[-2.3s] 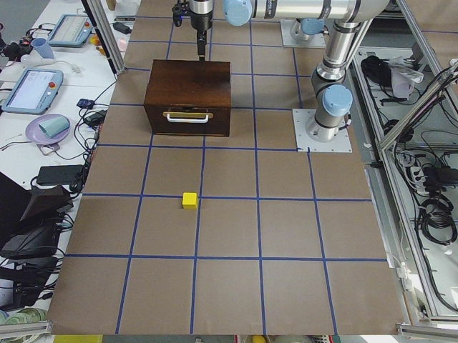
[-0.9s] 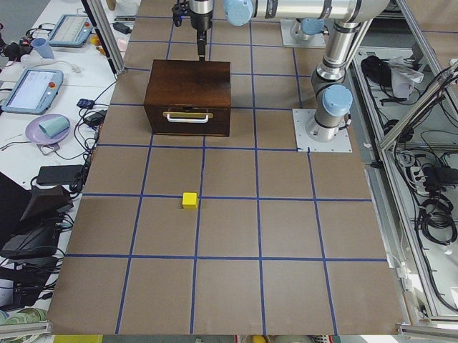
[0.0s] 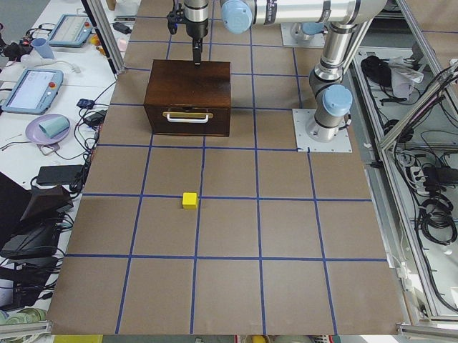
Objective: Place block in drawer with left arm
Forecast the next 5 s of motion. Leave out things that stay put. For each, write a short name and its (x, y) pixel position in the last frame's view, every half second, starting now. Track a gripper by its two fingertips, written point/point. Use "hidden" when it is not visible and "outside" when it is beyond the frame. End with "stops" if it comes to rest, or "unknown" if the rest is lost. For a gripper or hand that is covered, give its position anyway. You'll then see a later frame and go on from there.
robot's left gripper: (198, 68)/(198, 53) (191, 96)/(191, 79) (184, 121)/(185, 102) (181, 132)/(183, 112) (181, 136)/(182, 115) (183, 137)/(185, 116) (183, 137)/(185, 116) (184, 138)/(185, 118) (185, 140)/(186, 120) stops

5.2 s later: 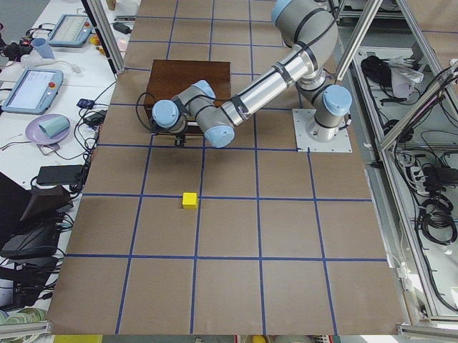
wooden drawer with white handle: (188, 116) (188, 117) (188, 119) (187, 120) (187, 122) (187, 124) (186, 125) stops
robot's left gripper: (184, 141)/(185, 124) (183, 143)/(185, 125) (184, 147)/(185, 129) (183, 151)/(185, 133) (184, 156)/(185, 138) (185, 159)/(186, 141) (185, 162)/(186, 144) stops

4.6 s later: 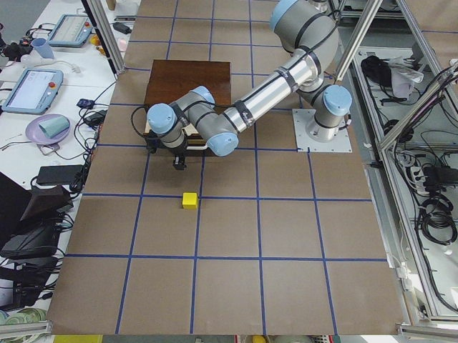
yellow block: (190, 201) (190, 201) (190, 201) (190, 201) (190, 201) (190, 201) (190, 201) (190, 196) (191, 188) (191, 178) (187, 149)
robot's left gripper: (184, 166)/(186, 148) (183, 164)/(185, 145) (179, 168)/(181, 149) (183, 186)/(185, 166) (185, 204)/(189, 184) (188, 209)/(192, 189) (189, 208)/(192, 190) (190, 205)/(192, 194) (188, 201)/(190, 189) (192, 184)/(194, 171) (190, 155)/(191, 144)

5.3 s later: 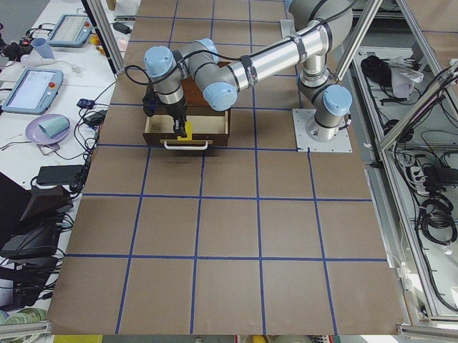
yellow block: (185, 131) (185, 126) stops
robot's left gripper: (185, 137)/(185, 126) (182, 123)/(182, 112) (185, 124)/(185, 114) (188, 128)/(188, 117) (187, 129)/(187, 116) (189, 124)/(189, 106) (196, 104)/(195, 85) (205, 87)/(203, 68) (209, 78)/(207, 61) (207, 67)/(206, 52) (205, 64)/(204, 50)

